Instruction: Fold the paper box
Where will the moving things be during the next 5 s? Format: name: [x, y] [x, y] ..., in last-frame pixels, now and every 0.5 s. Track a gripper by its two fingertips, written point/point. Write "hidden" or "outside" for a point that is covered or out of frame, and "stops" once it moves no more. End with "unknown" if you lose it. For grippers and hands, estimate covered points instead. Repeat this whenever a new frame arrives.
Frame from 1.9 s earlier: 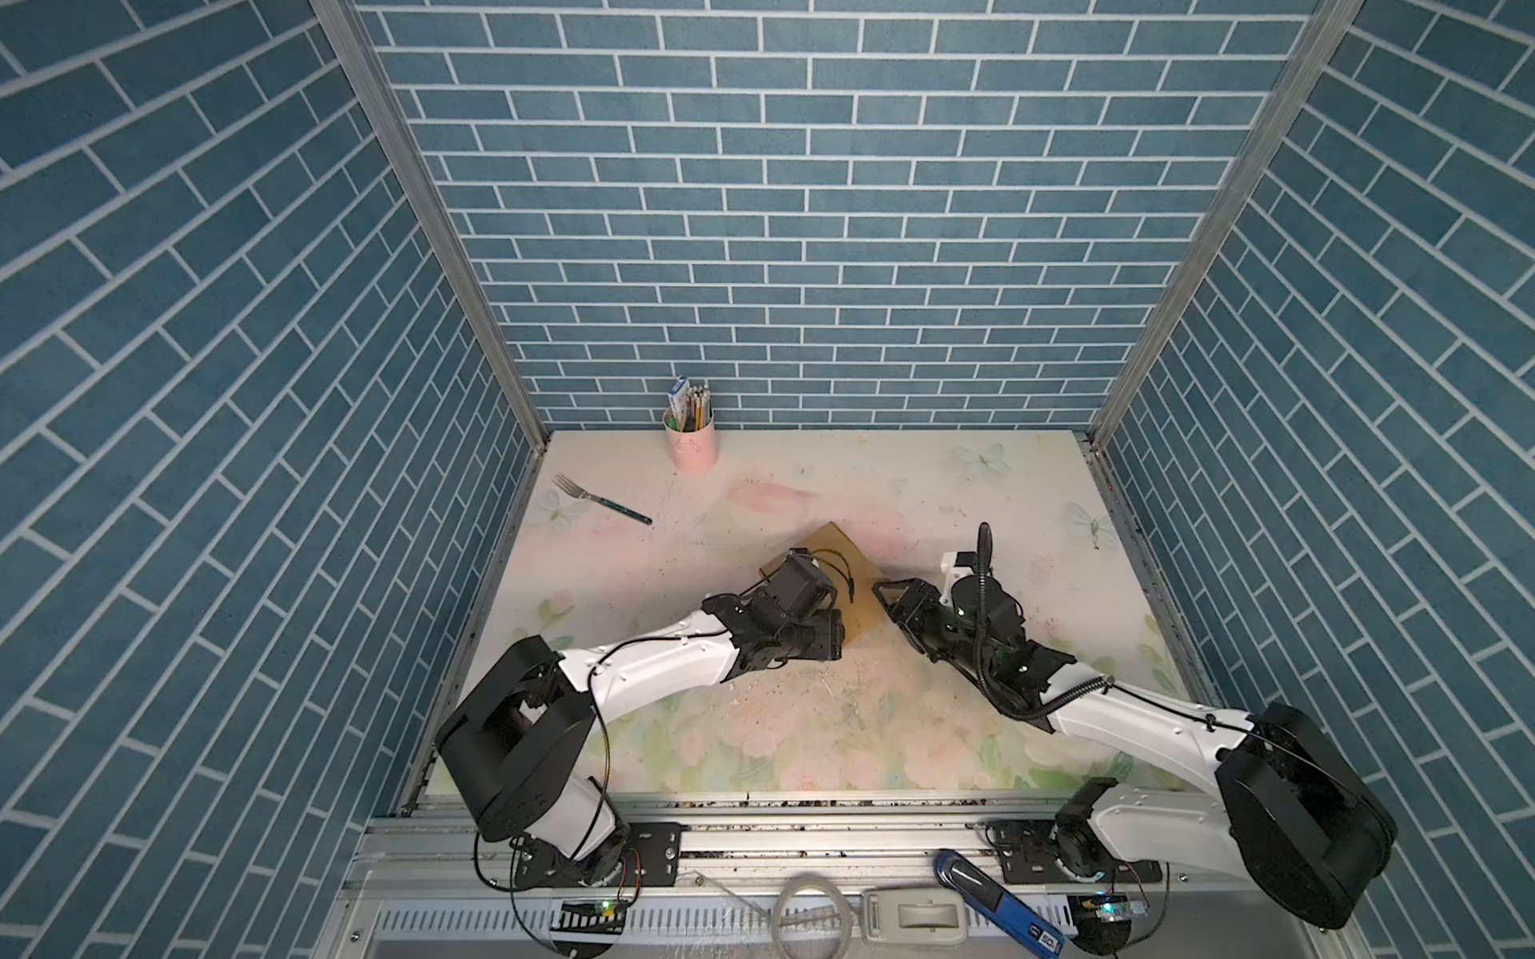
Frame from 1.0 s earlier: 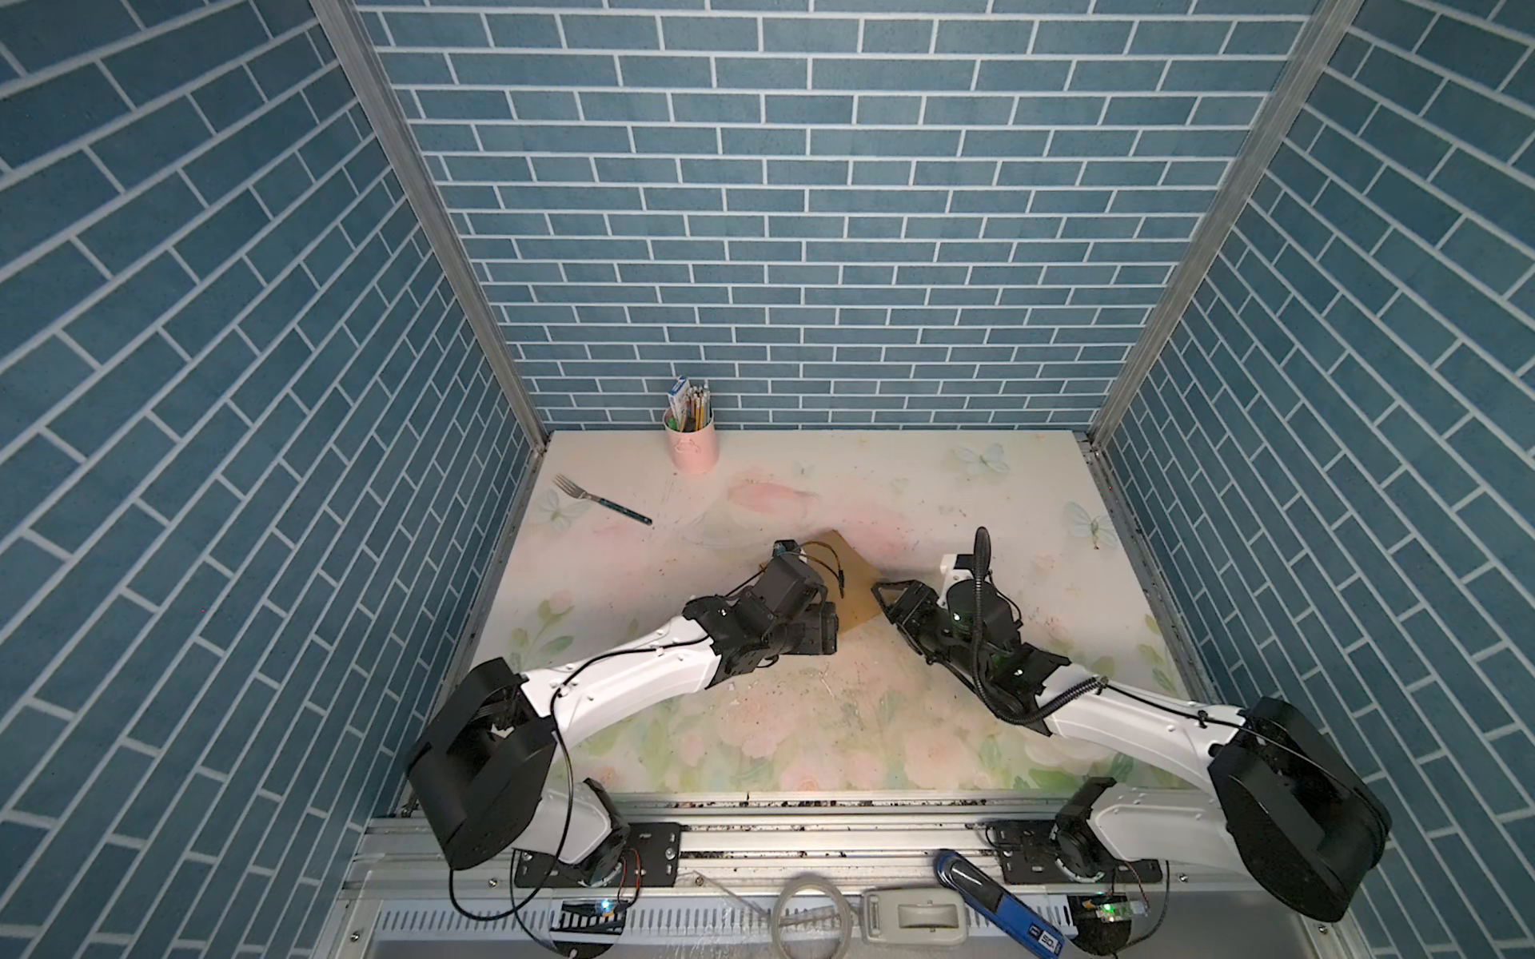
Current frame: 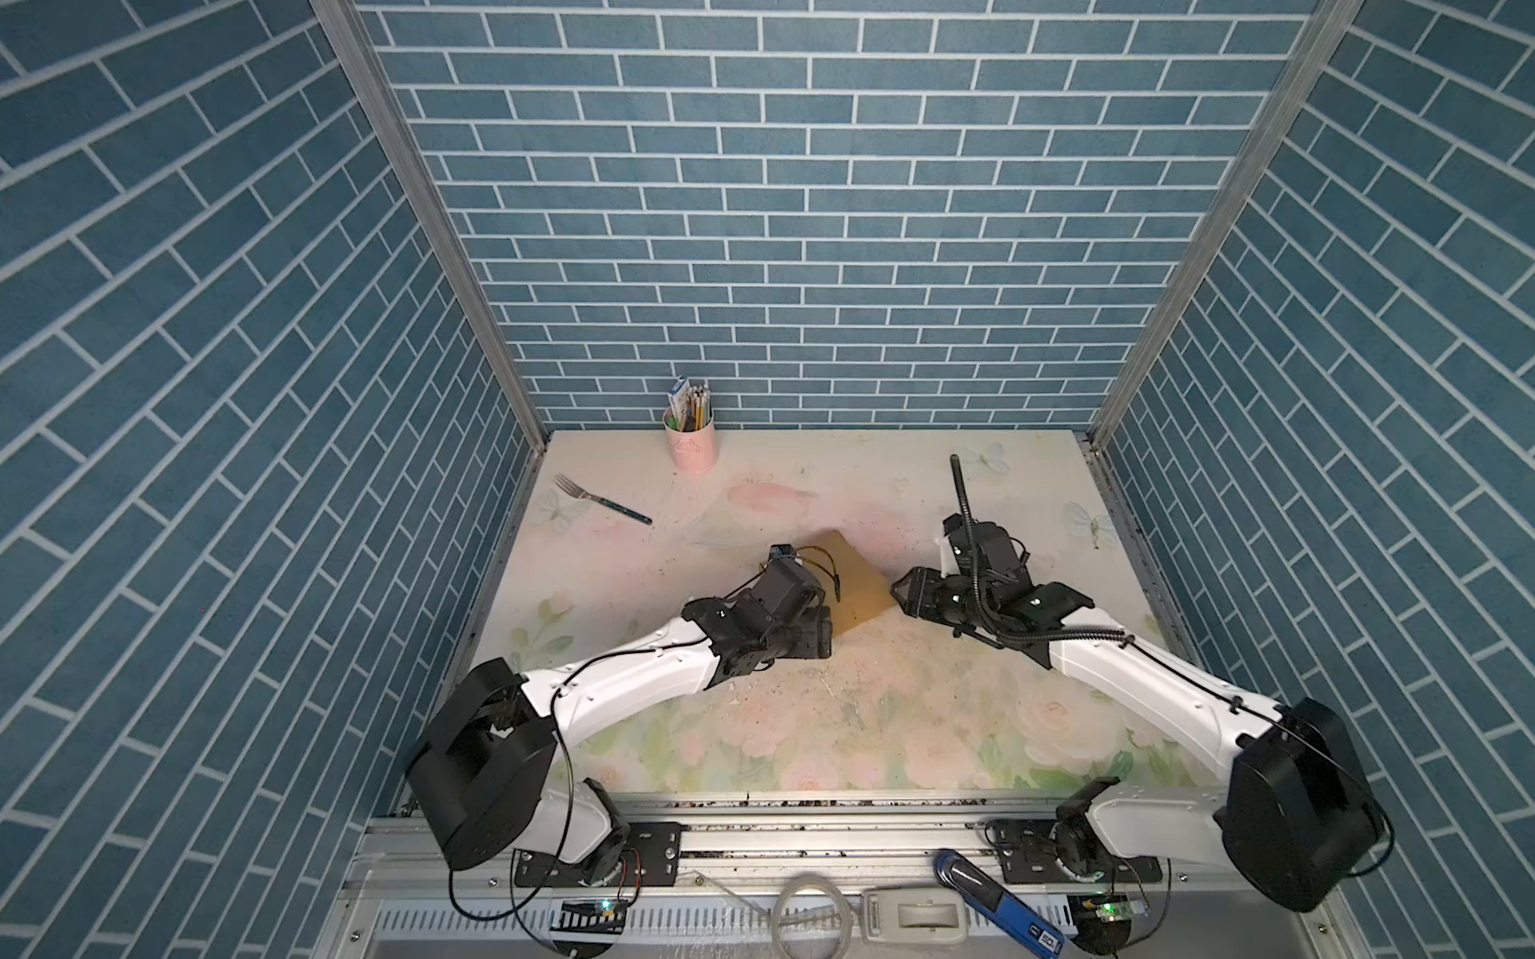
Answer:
robot's left gripper: [785, 629]/[830, 629] [782, 628]/[828, 627] [781, 631]/[826, 631] [781, 633]/[825, 633] [779, 637]/[823, 636] [777, 635]/[820, 633] [763, 614]/[806, 609] stops
robot's right gripper: [893, 589]/[918, 596] [882, 599]/[903, 602] [876, 604]/[895, 606] [876, 612]/[895, 613] [871, 615]/[885, 616] [871, 619]/[891, 619] [871, 616]/[893, 615] [865, 611]/[886, 612] [859, 615]/[876, 616] [865, 629]/[882, 630] [861, 629]/[875, 632]

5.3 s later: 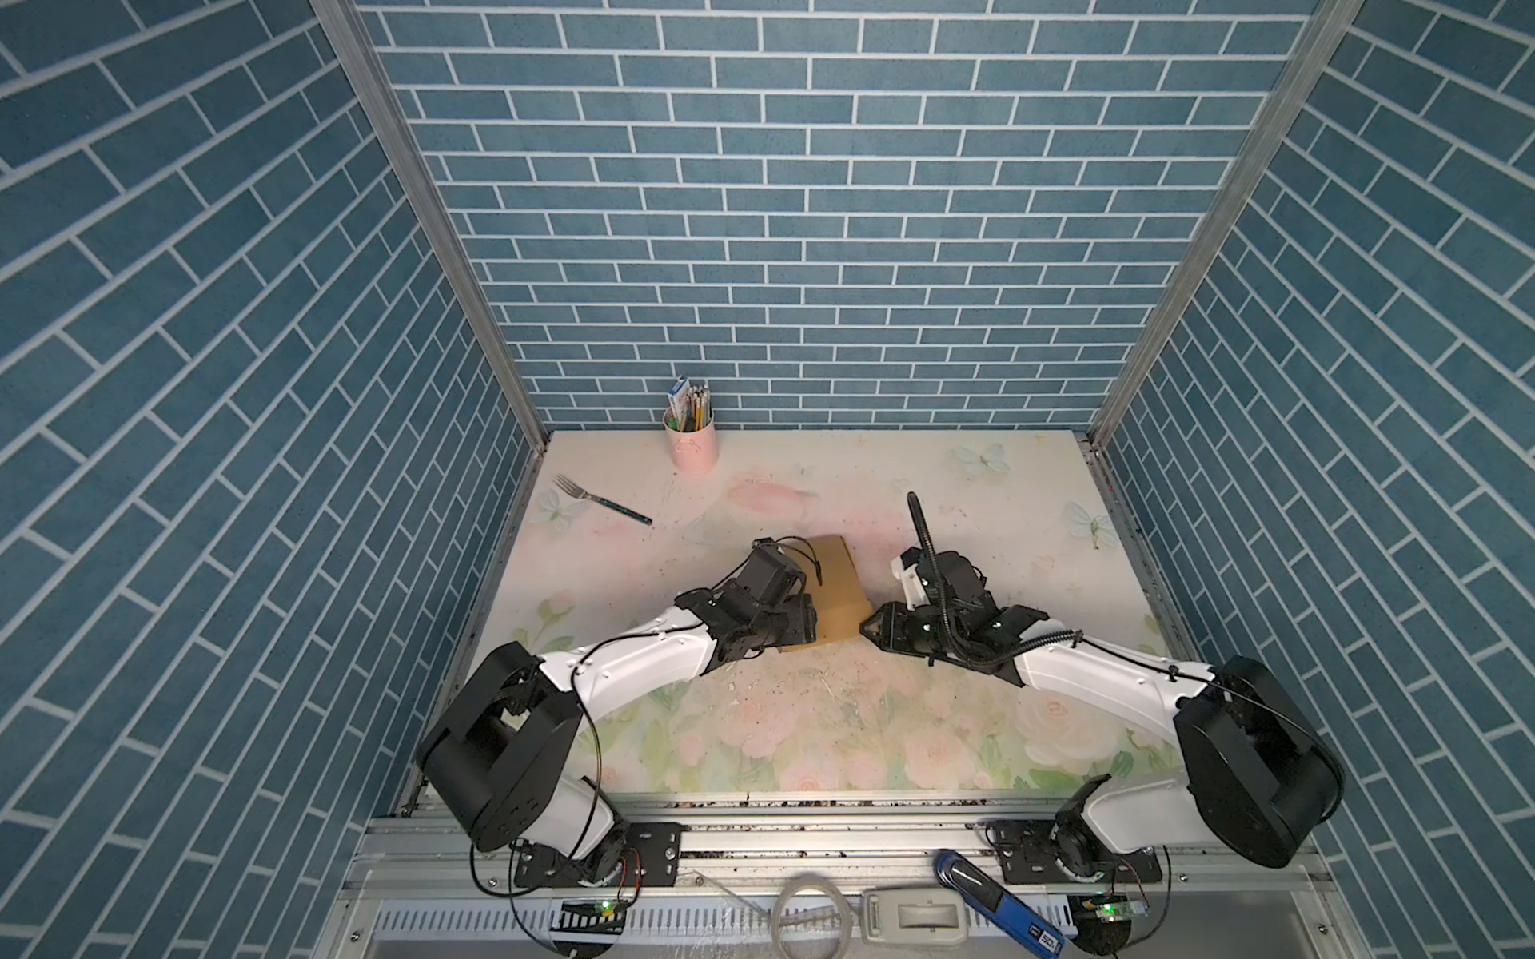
robot's left gripper: [778, 623]/[816, 619] [782, 627]/[820, 624] [784, 629]/[823, 626] [786, 631]/[825, 628] [787, 636]/[828, 634] [787, 642]/[829, 639] [787, 645]/[829, 641] [786, 646]/[828, 642] [784, 649]/[826, 645] stops

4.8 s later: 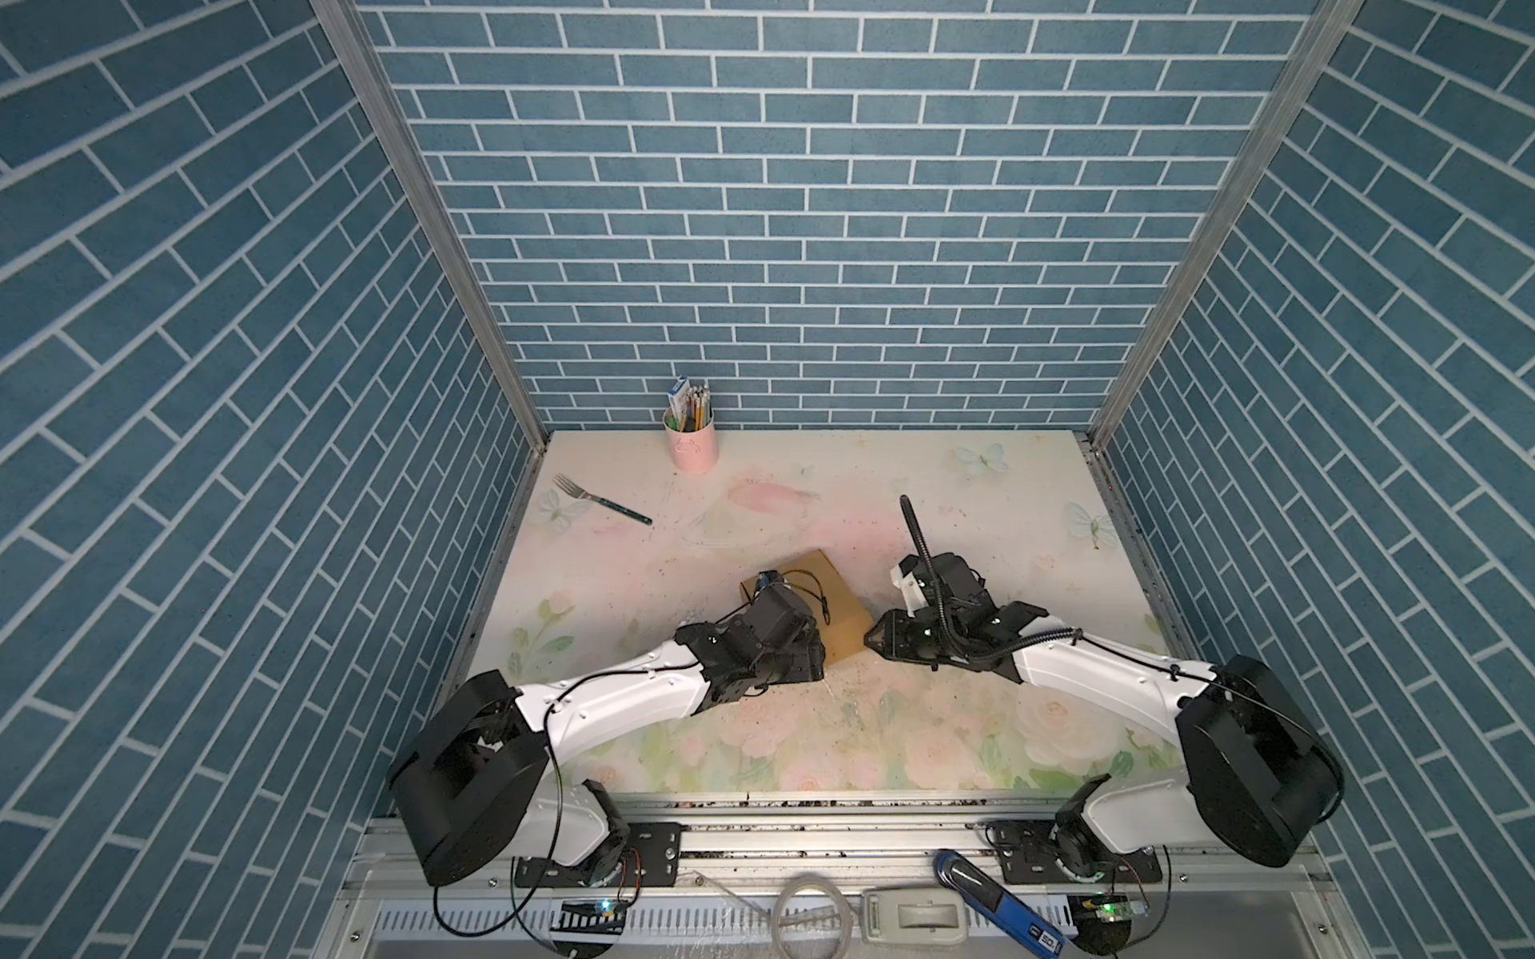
robot's left gripper: [782, 658]/[823, 654] [775, 659]/[817, 655] [770, 657]/[812, 653] [759, 660]/[802, 656] [729, 623]/[771, 615] [746, 620]/[787, 617] [748, 633]/[788, 631] [754, 632]/[794, 630] stops
robot's right gripper: [865, 641]/[880, 643] [865, 641]/[880, 643] [865, 634]/[879, 636] [865, 634]/[879, 636] [867, 623]/[889, 625] [872, 626]/[893, 628] [876, 629]/[898, 630] [872, 625]/[894, 625] [860, 630]/[877, 629] [834, 684]/[847, 676] [812, 708]/[823, 700]

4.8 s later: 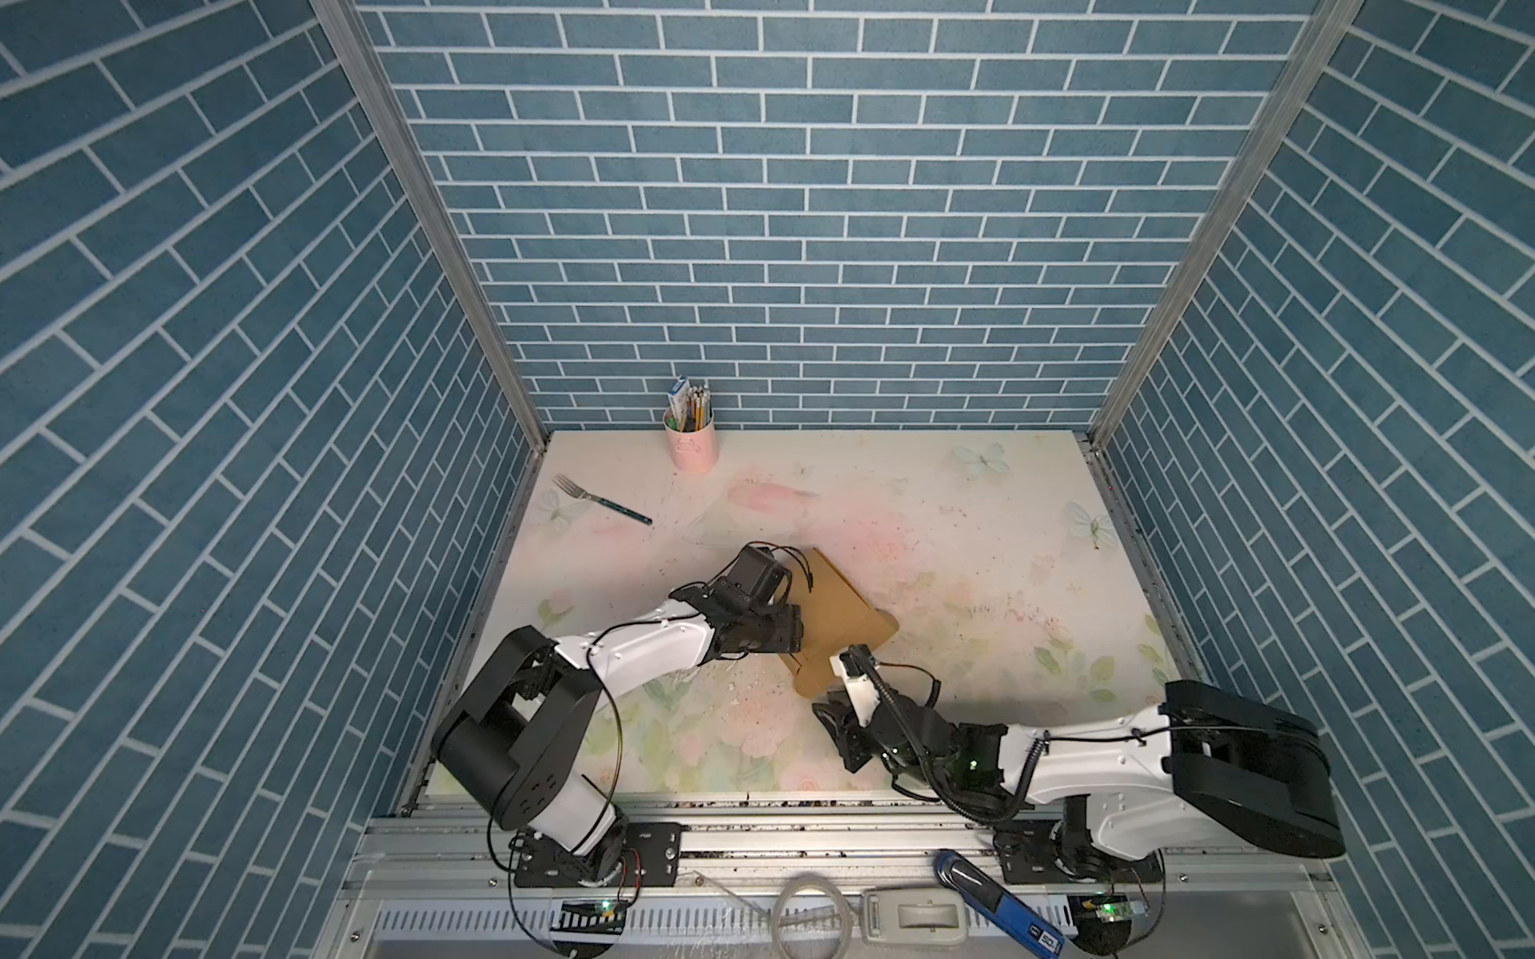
robot's left gripper: [764, 634]/[802, 634] [764, 635]/[802, 636] [762, 639]/[800, 640] [759, 642]/[798, 643] [746, 647]/[787, 648] [739, 634]/[783, 631] [709, 673]/[750, 667] [727, 623]/[765, 618] [736, 616]/[774, 610] [753, 622]/[791, 616] [776, 639]/[813, 634]
robot's right gripper: [814, 708]/[827, 698] [819, 706]/[829, 699] [810, 709]/[819, 702] [801, 711]/[813, 703] [824, 699]/[840, 691] [898, 627]/[921, 623] [886, 613]/[907, 610] [897, 614]/[918, 612] [888, 630]/[907, 630] [880, 649]/[899, 651] [871, 645]/[889, 648]

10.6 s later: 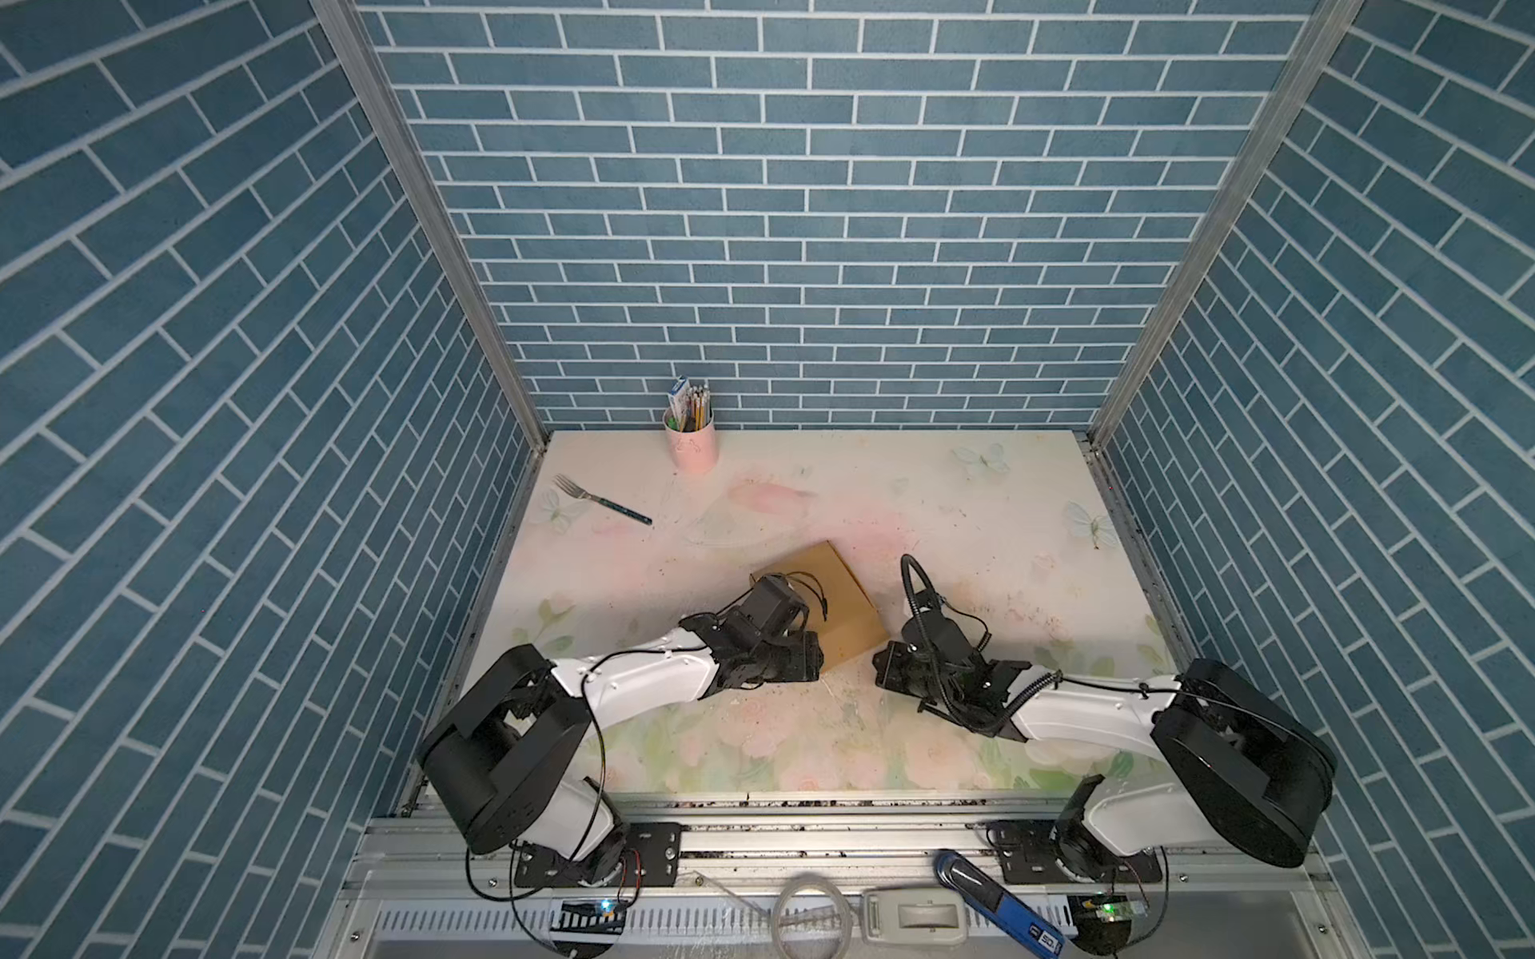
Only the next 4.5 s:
robot's left gripper: [784, 662]/[822, 661] [764, 653]/[805, 653] [745, 590]/[786, 588] [733, 556]/[771, 553] [723, 569]/[761, 568] [726, 596]/[764, 595] [719, 602]/[759, 603] [724, 611]/[763, 612] [741, 615]/[779, 619] [743, 615]/[781, 619]
robot's right gripper: [874, 660]/[877, 661] [881, 667]/[883, 668] [888, 675]/[890, 676] [887, 672]/[890, 673] [886, 674]/[889, 674] [898, 671]/[901, 672] [907, 635]/[911, 636] [890, 637]/[893, 637] [884, 642]/[888, 642] [879, 643]/[884, 645]

